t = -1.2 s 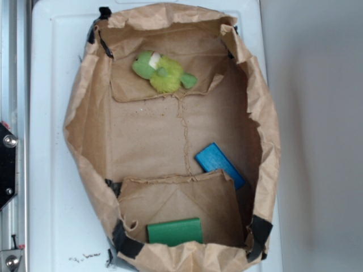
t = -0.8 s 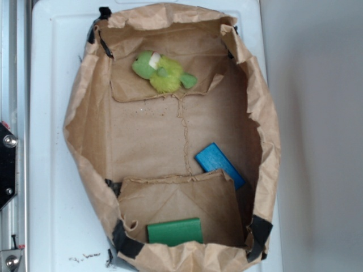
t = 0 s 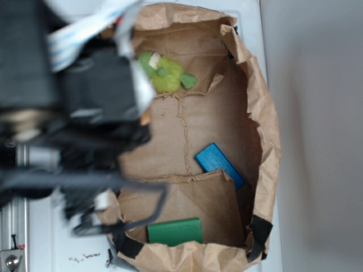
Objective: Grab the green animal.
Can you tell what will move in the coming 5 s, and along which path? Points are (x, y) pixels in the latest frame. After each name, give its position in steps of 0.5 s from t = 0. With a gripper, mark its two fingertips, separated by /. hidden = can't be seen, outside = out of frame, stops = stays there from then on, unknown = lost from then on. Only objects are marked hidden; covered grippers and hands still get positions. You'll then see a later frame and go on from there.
green plush animal: (163, 73) hidden hidden (163, 73) (163, 73) hidden hidden (163, 73) (163, 73) (161, 76) (158, 80)
robot's right gripper: (109, 102)/(114, 177) (164, 72)/(175, 134) (173, 77)/(181, 134) (174, 72)/(174, 125) (173, 68)/(173, 122) (172, 70)/(168, 122) (156, 57)/(147, 107) (174, 35)/(171, 87) (187, 35)/(186, 86) (173, 48)/(169, 97) (166, 56)/(159, 102)

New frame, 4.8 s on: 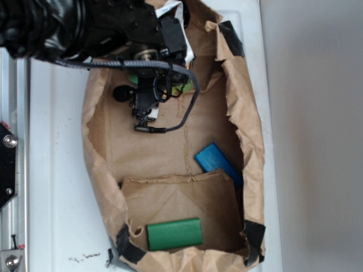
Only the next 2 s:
green plush animal: (158, 79) (158, 82) (155, 80) (165, 101) (175, 121)
robot's right gripper: (167, 54)/(160, 102) (167, 59)/(162, 98) (165, 61)/(164, 96) (174, 65)/(177, 105) (179, 101)/(187, 147)

